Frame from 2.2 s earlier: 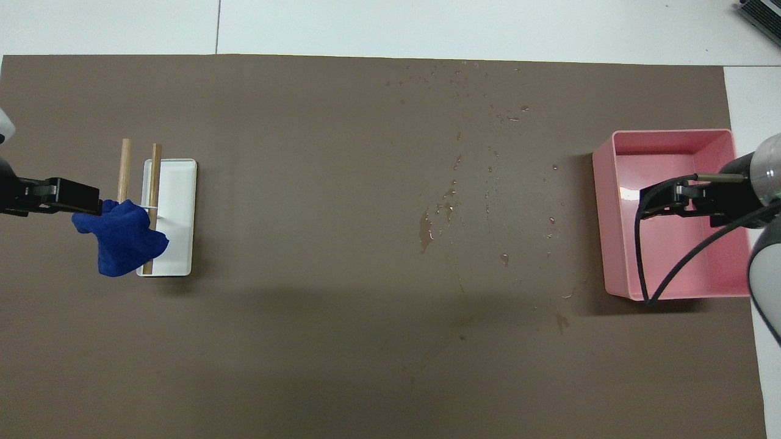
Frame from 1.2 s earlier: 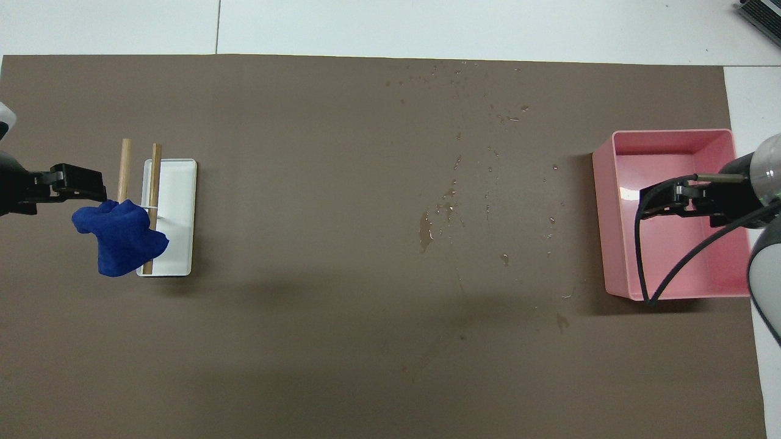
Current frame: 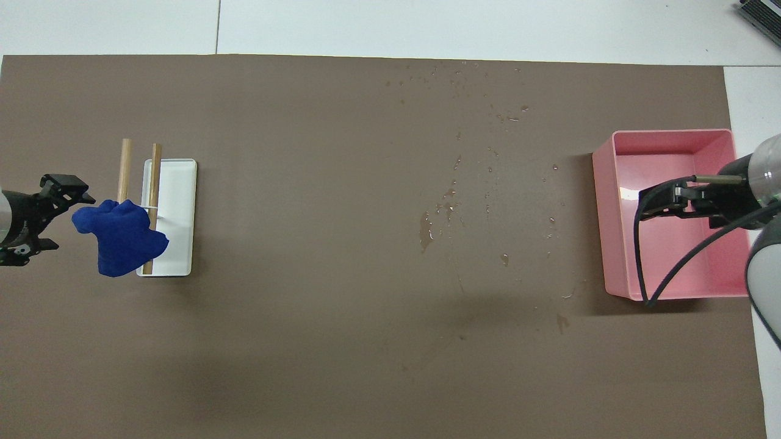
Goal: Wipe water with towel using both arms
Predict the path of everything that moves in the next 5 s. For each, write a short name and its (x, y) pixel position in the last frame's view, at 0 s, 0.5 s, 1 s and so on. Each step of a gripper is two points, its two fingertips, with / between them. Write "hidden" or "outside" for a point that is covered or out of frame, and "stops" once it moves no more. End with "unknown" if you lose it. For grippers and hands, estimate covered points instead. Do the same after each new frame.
blue towel: (122, 237) (124, 237) (127, 238) (168, 230) (258, 216) (374, 219) (456, 229) (451, 231) (452, 224) (468, 205) (496, 136)
robot's left gripper: (83, 200)/(49, 242) (106, 203)/(87, 232) (104, 214)/(98, 223) (128, 210)/(122, 221) (239, 207)/(241, 219) (332, 199)/(341, 211) (440, 238)/(448, 252) (438, 235)/(446, 249) (414, 210)/(431, 237) (282, 136)/(331, 185) (235, 145)/(265, 203)
robot's right gripper: (710, 221)/(643, 214) (709, 221)/(641, 214) (708, 221)/(640, 215) (698, 225)/(633, 212) (628, 239)/(573, 202) (520, 243)/(488, 184) (466, 224)/(446, 162) (458, 228)/(444, 190) (456, 217)/(451, 205) (485, 195)/(480, 185) (506, 121)/(503, 112)

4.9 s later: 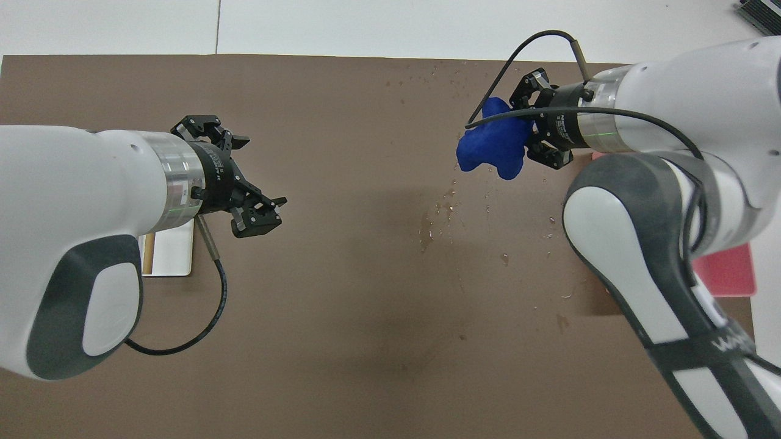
blue towel: (495, 140) (496, 98) (478, 103) (462, 130) (446, 175) (430, 220) (438, 262) (488, 258) (570, 239) (663, 223) (681, 230)
robot's left gripper: (240, 144)/(275, 200) (185, 183)/(169, 245) (165, 209)/(118, 253) (154, 224)/(90, 233) (126, 224)/(63, 222) (108, 207)/(41, 200) (103, 198)/(38, 193) (121, 192)/(57, 185) (123, 197)/(60, 191) (124, 199)/(61, 193) (132, 196)/(71, 193)
robot's right gripper: (508, 130)/(504, 120) (510, 81)/(507, 73) (489, 86)/(486, 79) (464, 128)/(461, 122) (449, 179)/(446, 173) (438, 219)/(434, 213) (447, 261)/(440, 257) (492, 256)/(485, 255) (559, 233)/(552, 232) (674, 209)/(665, 207) (671, 224)/(664, 223)

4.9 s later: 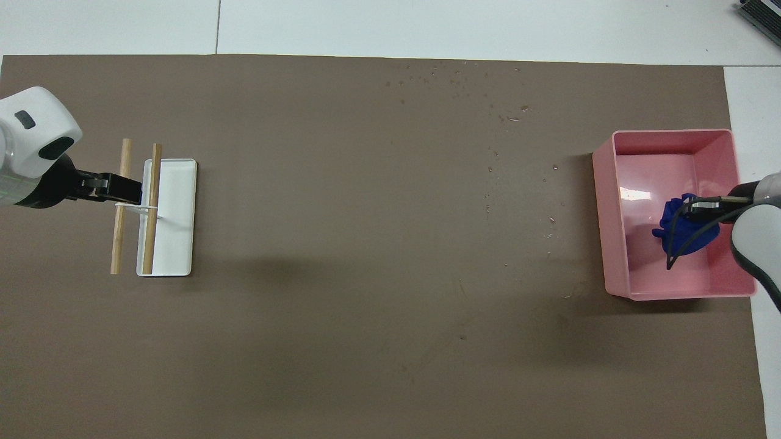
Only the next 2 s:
blue towel: (687, 227) (665, 239) (659, 248) stops
robot's left gripper: (133, 197)/(73, 194) (117, 202)/(52, 198) (95, 209)/(25, 205) (96, 201)/(27, 198) (96, 202)/(28, 199)
robot's right gripper: (685, 218)/(677, 216) (670, 235)/(651, 233) (722, 208)/(671, 208) (736, 193)/(671, 187) (736, 209)/(667, 204)

